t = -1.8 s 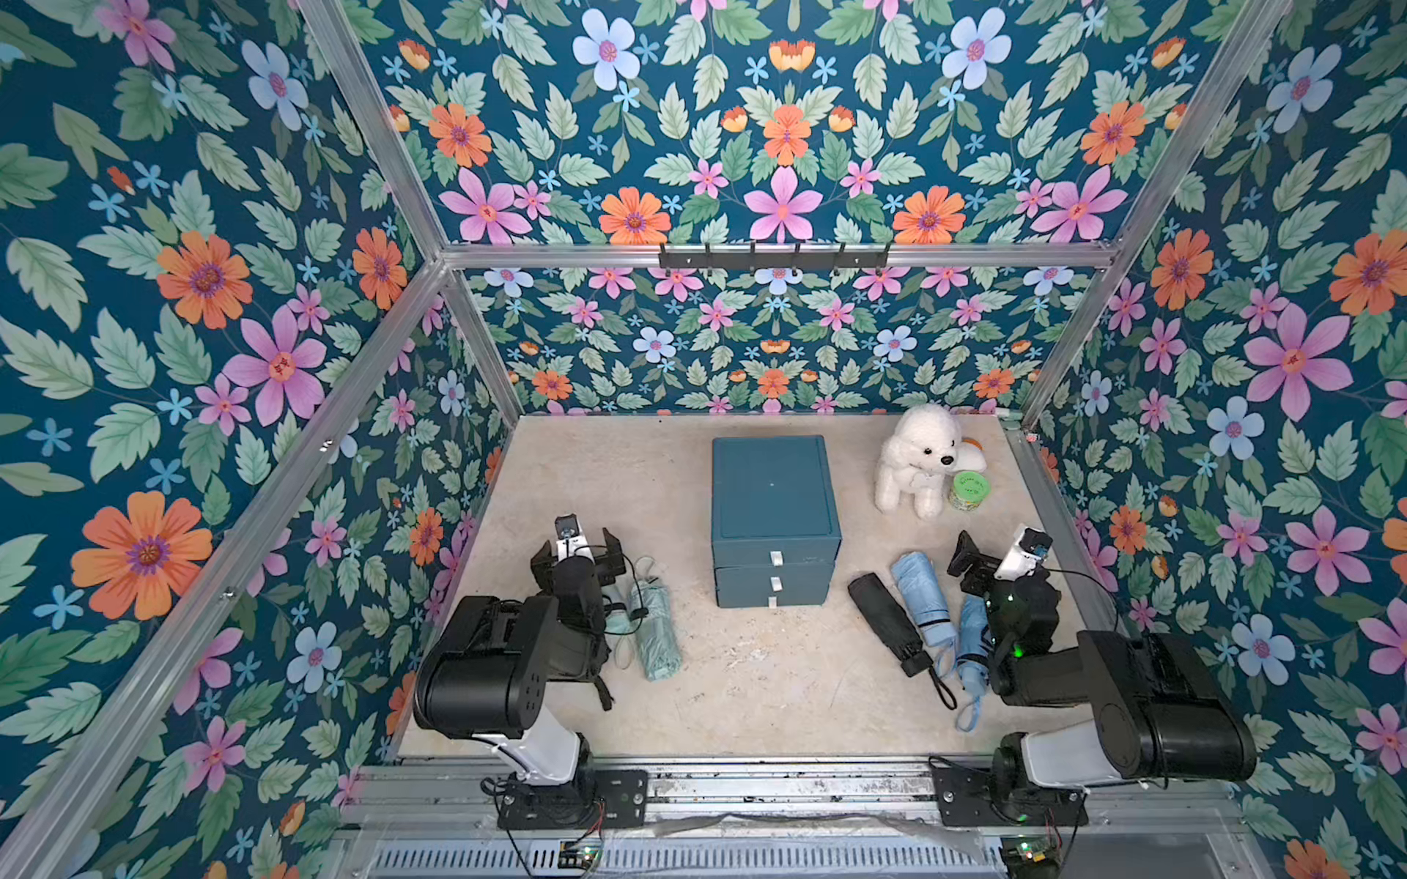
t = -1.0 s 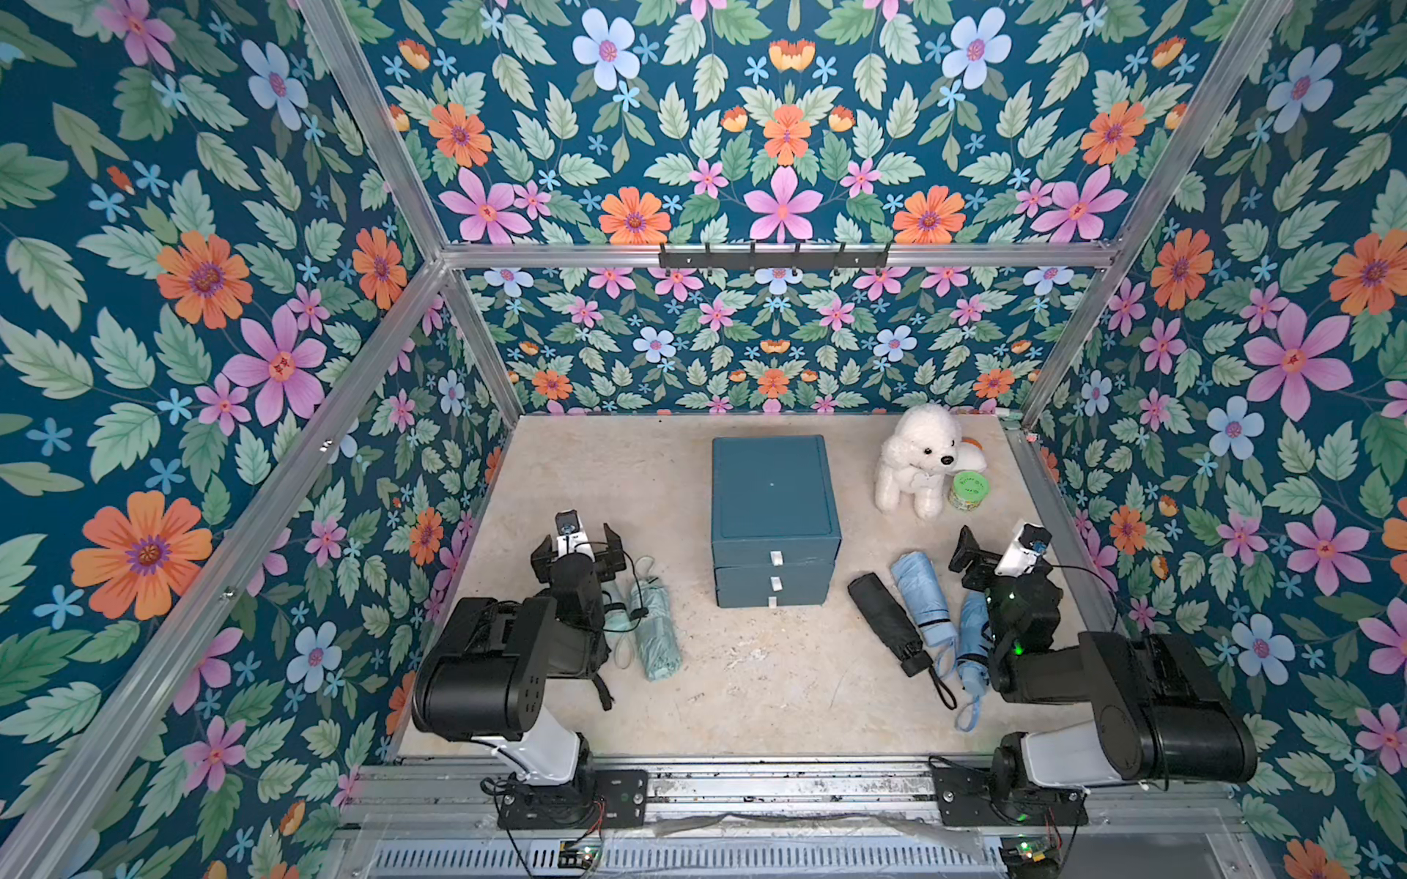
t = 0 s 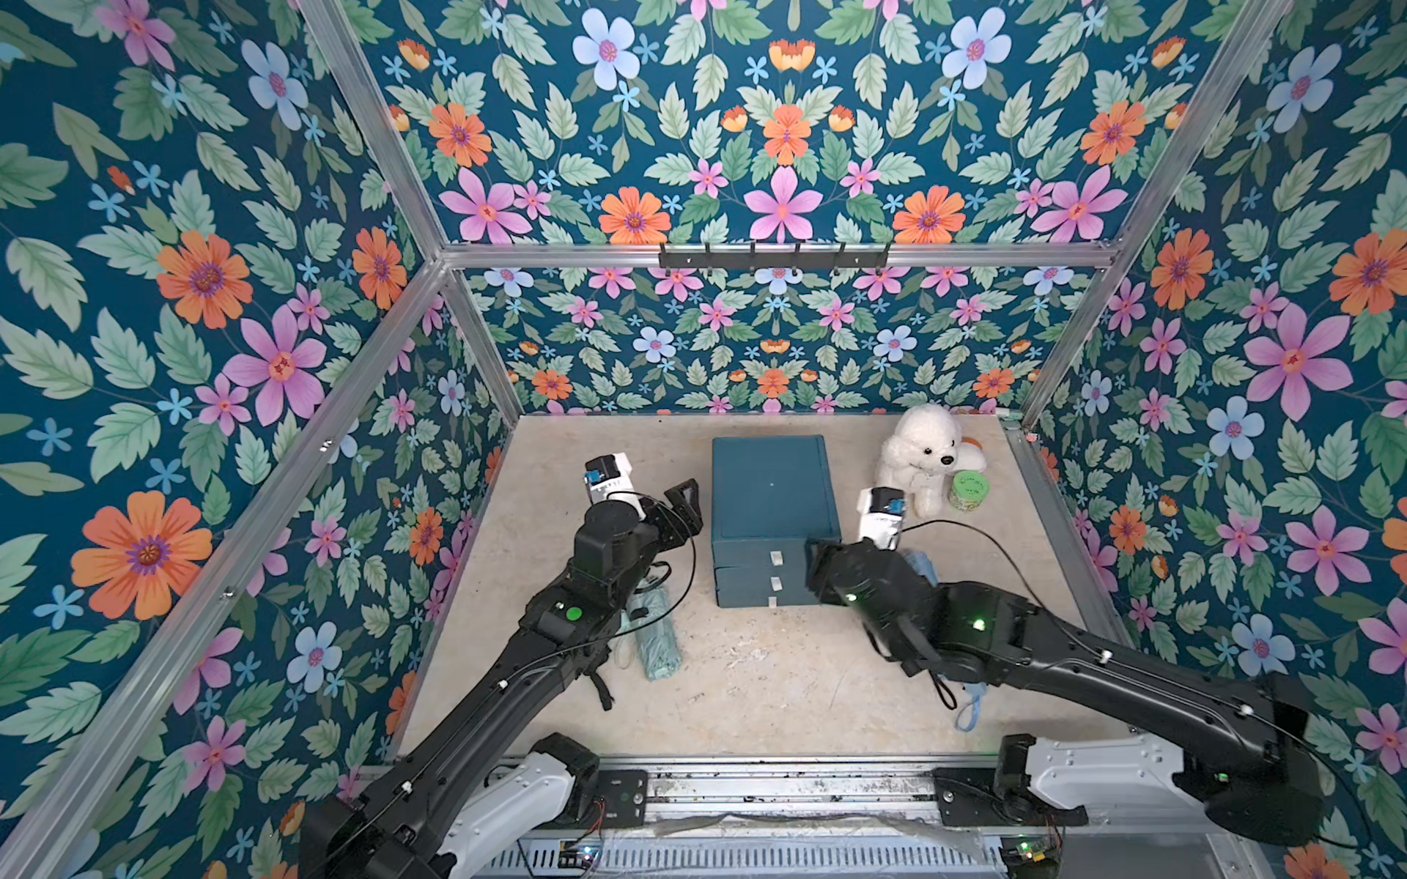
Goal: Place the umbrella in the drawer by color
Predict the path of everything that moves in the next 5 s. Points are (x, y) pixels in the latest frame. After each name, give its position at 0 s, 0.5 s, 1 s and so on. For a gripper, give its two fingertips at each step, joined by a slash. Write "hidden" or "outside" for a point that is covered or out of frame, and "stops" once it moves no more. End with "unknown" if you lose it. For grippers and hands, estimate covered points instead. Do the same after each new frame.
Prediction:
teal drawer with white pull tab: (776, 510) (776, 510) (776, 510) (774, 506) (774, 503) (774, 545) (774, 571) stops
left gripper: (666, 492)/(695, 479) (689, 505)/(717, 498) (707, 510)/(731, 507) (710, 508)/(734, 504) (708, 506)/(732, 501) (705, 504)/(729, 499) (702, 503)/(726, 499) (698, 506)/(722, 501) (693, 510)/(717, 504) (694, 515)/(717, 509) (699, 521)/(720, 514)
right gripper: (807, 541)/(811, 576) (772, 553)/(778, 580) (765, 554)/(774, 566) (769, 552)/(776, 559) (771, 550)/(778, 554) (773, 597)/(780, 601) (768, 626)/(778, 629) (805, 623)/(822, 622) (883, 605)/(909, 597) (908, 604)/(937, 595) (897, 615)/(927, 609)

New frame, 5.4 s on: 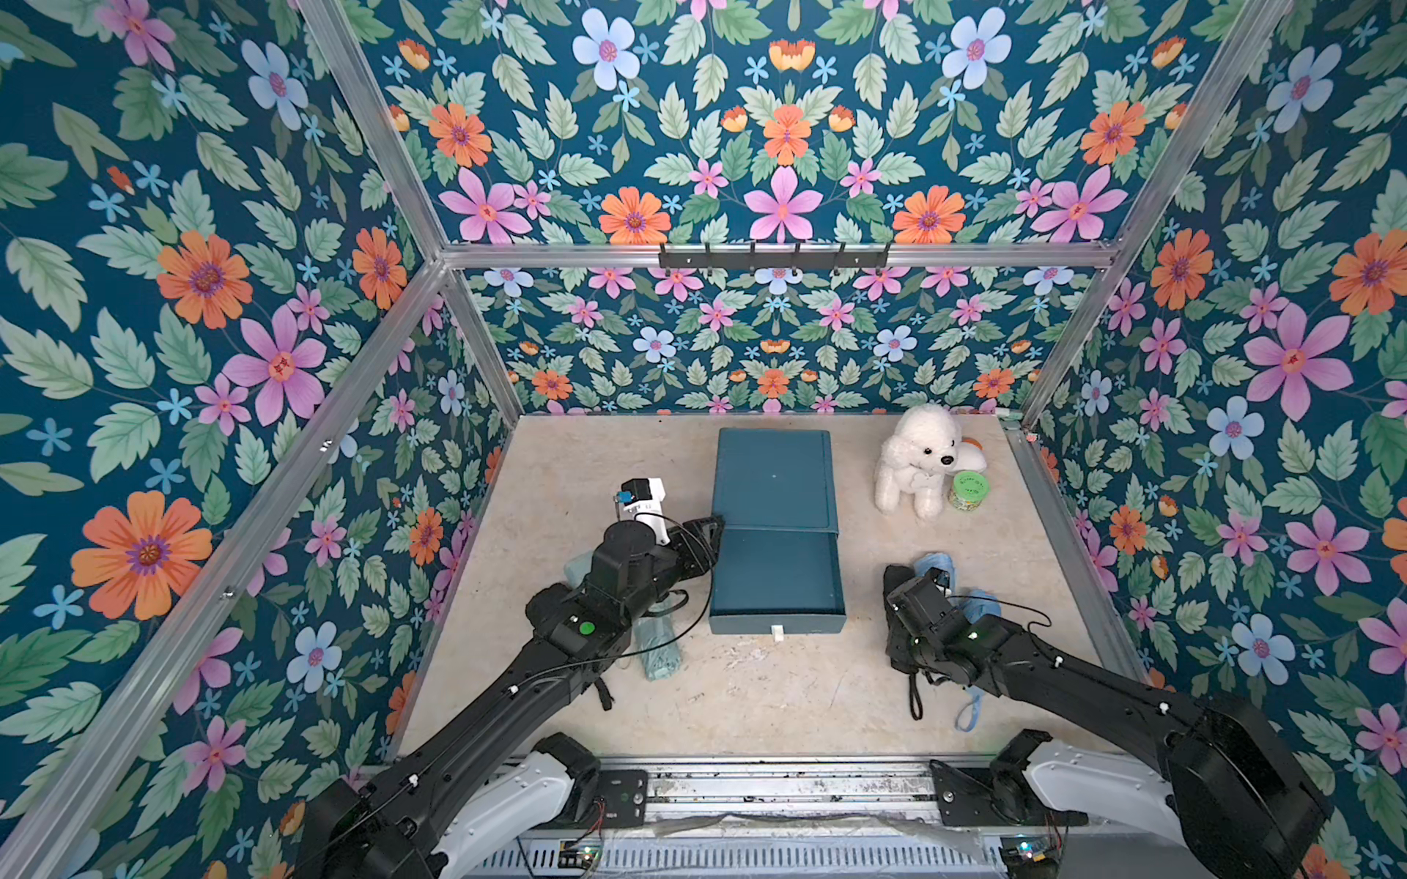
teal drawer with white pull tab: (776, 578) (776, 578) (776, 578) (776, 578) (776, 578) (776, 578) (774, 572) (771, 565) (768, 557) (771, 551) (776, 544)
black folded umbrella: (904, 617) (881, 568) (857, 519) (816, 556) (792, 578) (793, 578) (785, 574) (774, 569) (763, 564) (754, 556) (745, 547)
right gripper: (888, 624)/(919, 620) (872, 588)/(890, 598) (855, 552)/(862, 576) (818, 578)/(830, 596) (797, 590)/(812, 606) (800, 581)/(813, 599) (791, 575)/(805, 592) (779, 570)/(794, 586) (767, 564)/(783, 579) (755, 552)/(770, 568) (742, 538)/(756, 557)

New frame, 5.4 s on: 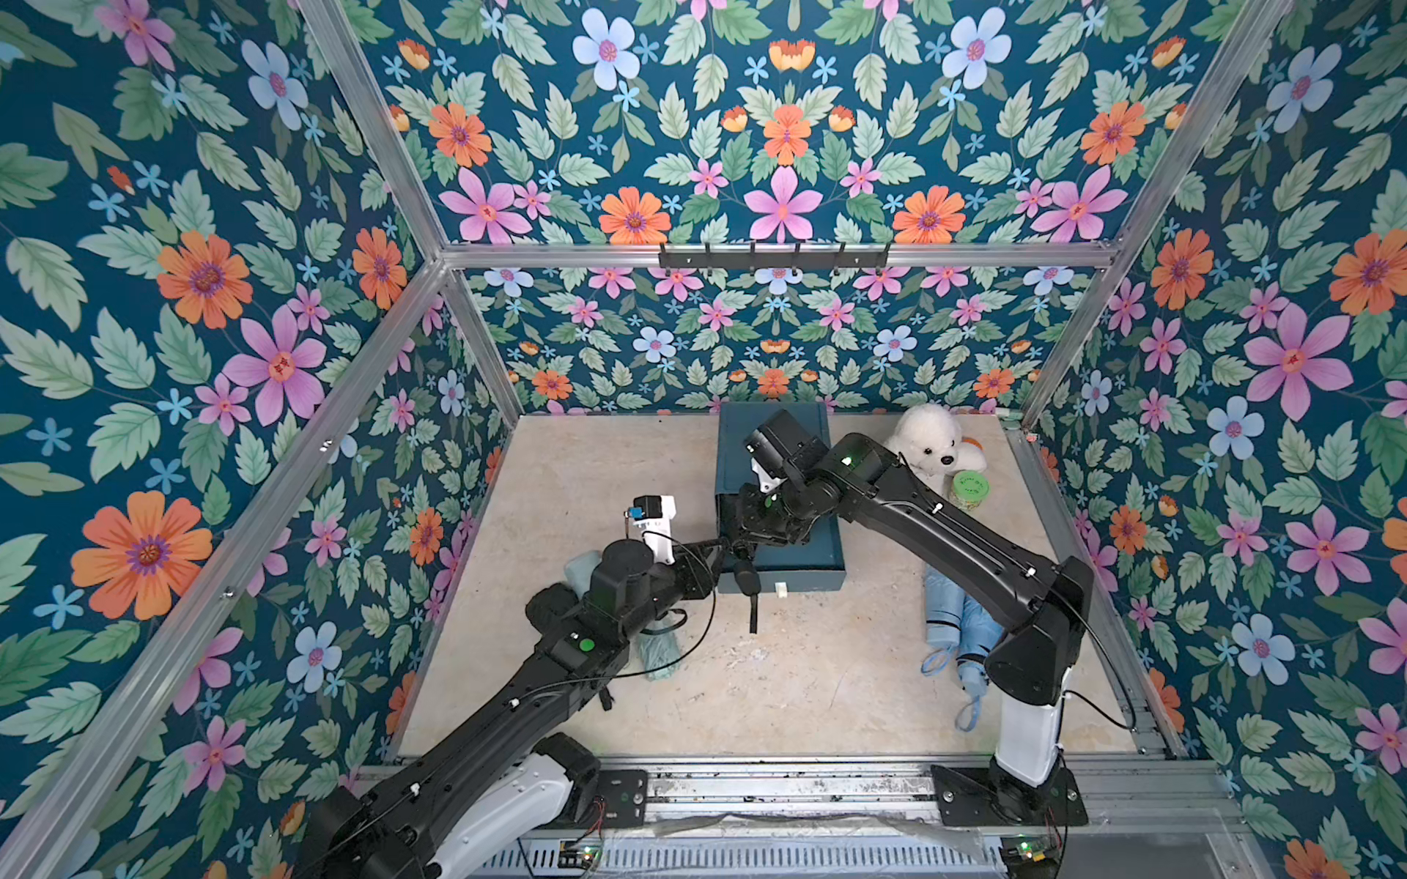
teal drawer with white pull tab: (780, 538) (777, 546) (754, 552) (739, 546) (735, 536) (738, 535) (743, 535) (747, 536) stops
black folded umbrella: (739, 541) (741, 543) (727, 544) (718, 532) (721, 517) (722, 519) (724, 524) (725, 530) (716, 530) (729, 538) (722, 527)
left gripper: (714, 547)/(730, 541) (703, 535)/(719, 529) (715, 559)/(728, 557) (729, 570)/(738, 576) (720, 557)/(729, 561) (706, 549)/(717, 553) (691, 544)/(704, 547) stops

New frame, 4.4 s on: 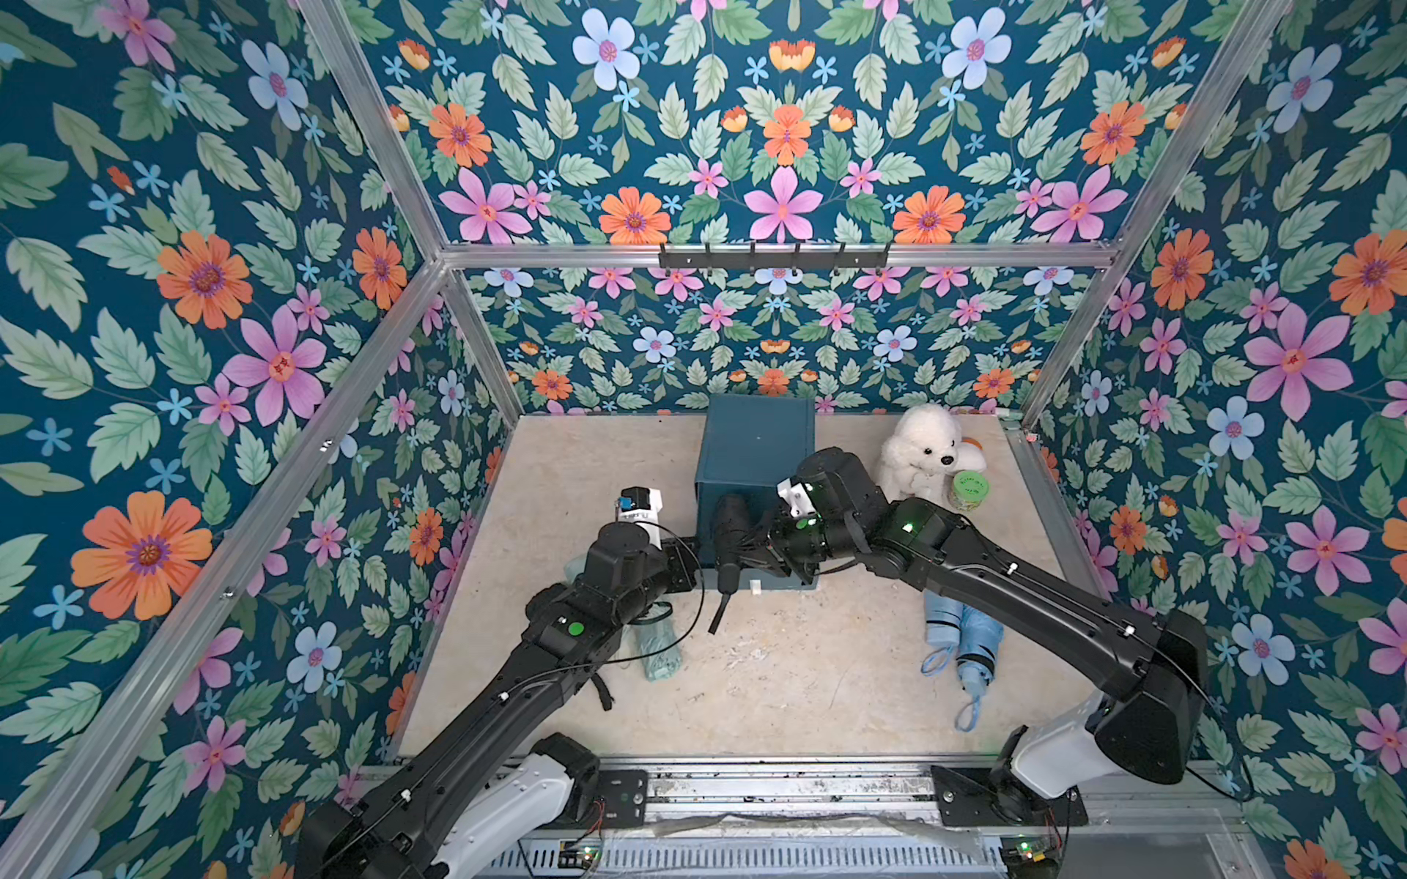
black folded umbrella: (567, 631) (567, 631) (567, 631) (567, 631) (567, 631) (567, 631) (567, 631) (567, 631) (567, 631) (572, 624) (565, 584)
left gripper: (686, 543)/(701, 545) (684, 543)/(699, 545) (685, 543)/(701, 545) (684, 541)/(700, 543) (686, 539)/(702, 538) (687, 534)/(703, 533) (684, 545)/(701, 547) (655, 512)/(675, 508) (561, 615)/(600, 609) (559, 625)/(603, 618) (553, 599)/(598, 593)
right gripper: (730, 541)/(739, 558) (723, 523)/(732, 541) (720, 521)/(729, 539) (716, 522)/(724, 540) (737, 516)/(746, 536) (738, 516)/(747, 535) (732, 523)/(743, 543) (743, 492)/(747, 525) (754, 523)/(772, 549) (760, 542)/(780, 567) (744, 547)/(765, 571)

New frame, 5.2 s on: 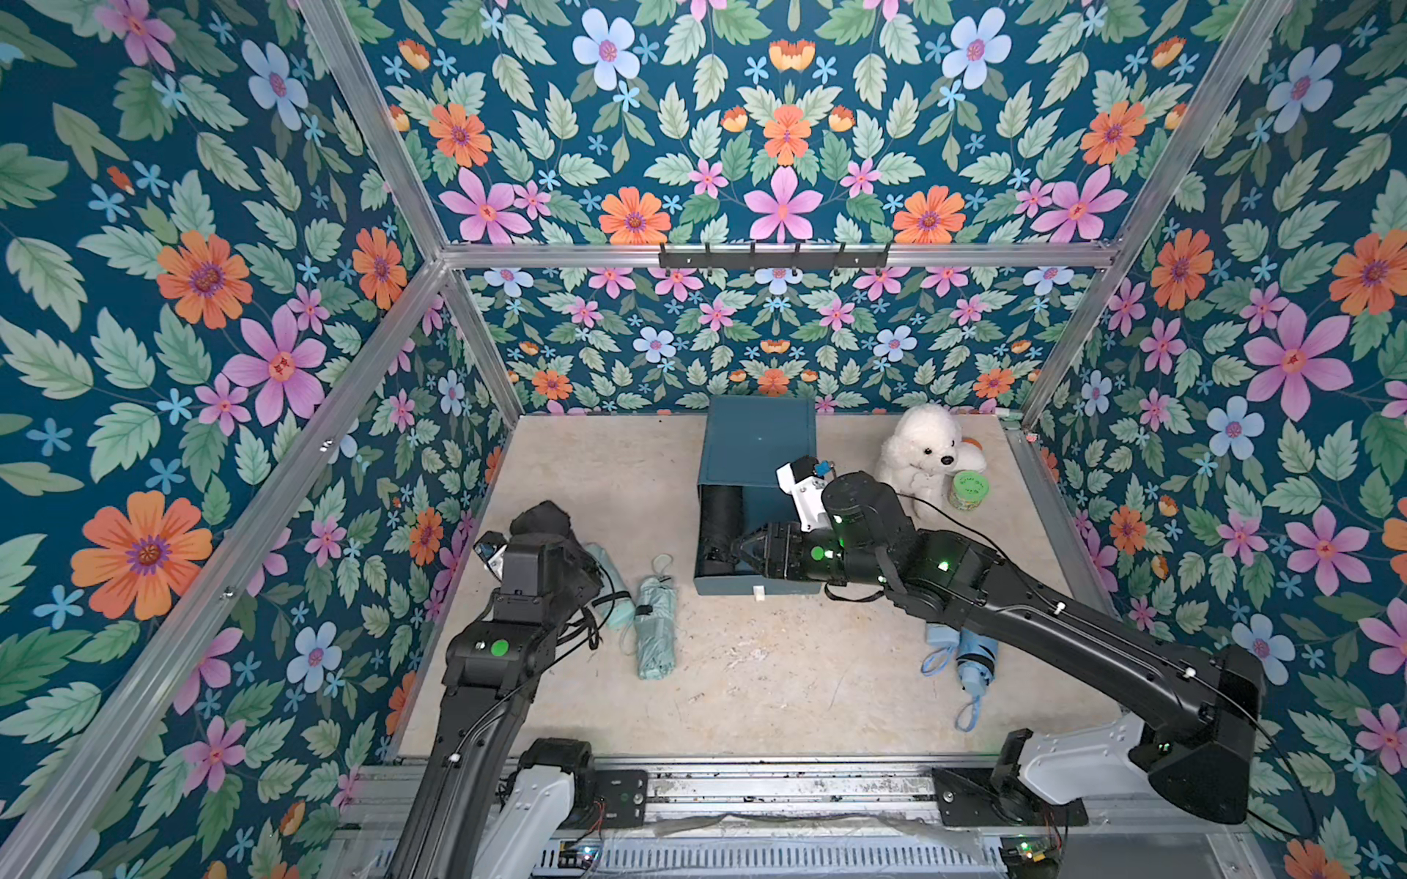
black folded umbrella: (558, 558) (657, 453) (668, 452) (702, 453) (758, 488) (776, 541) (770, 529) stops
left gripper: (550, 580)/(594, 574) (648, 490)/(660, 503) (659, 489)/(668, 502) (652, 483)/(671, 490) (651, 486)/(681, 487) (682, 517)/(703, 523) (688, 527)/(708, 536) (689, 527)/(709, 534) (692, 524)/(712, 531) stops
right gripper: (732, 545)/(754, 569) (671, 497)/(688, 512) (667, 483)/(678, 518) (698, 483)/(707, 509) (755, 509)/(764, 530) (769, 553)/(780, 573) (761, 536)/(773, 556) (762, 522)/(774, 542) (768, 519)/(779, 539) (769, 513)/(781, 536) (786, 529)/(799, 559)

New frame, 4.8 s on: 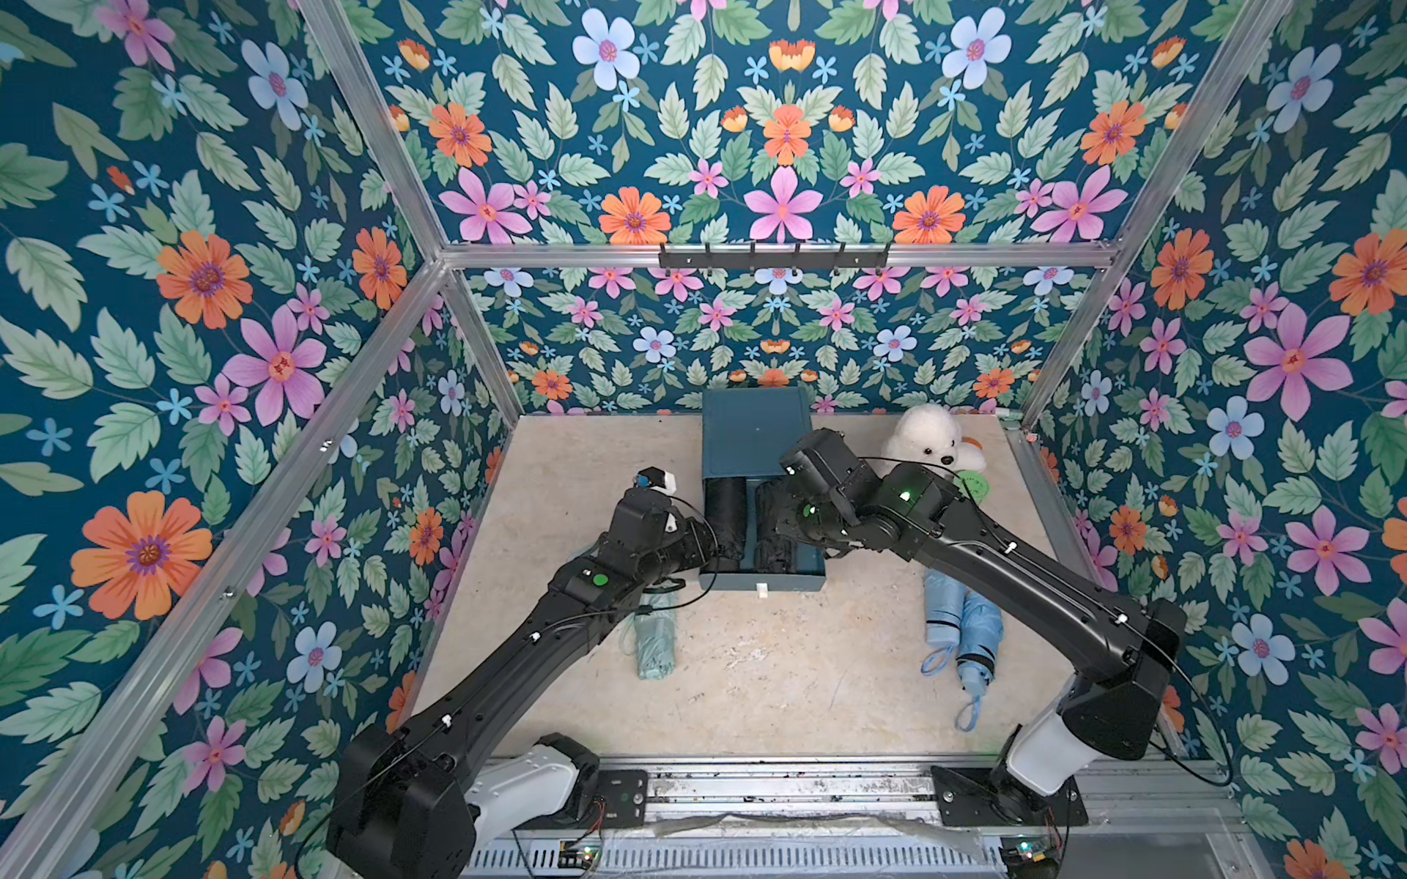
teal drawer with white pull tab: (761, 536) (761, 536) (761, 536) (761, 536) (761, 536) (761, 536) (761, 536) (761, 522) (752, 511) (742, 514) (743, 518)
left gripper: (699, 521)/(719, 527) (695, 508)/(714, 519) (694, 473)/(714, 487) (697, 448)/(714, 467) (699, 432)/(714, 453) stops
right gripper: (767, 508)/(783, 536) (813, 560)/(822, 593) (800, 570)/(820, 601) (799, 528)/(813, 552) (792, 516)/(803, 536) (776, 549)/(787, 571) (754, 591)/(765, 613) (743, 570)/(754, 592) (742, 550)/(753, 572) (741, 530)/(752, 552) (737, 579)/(752, 606)

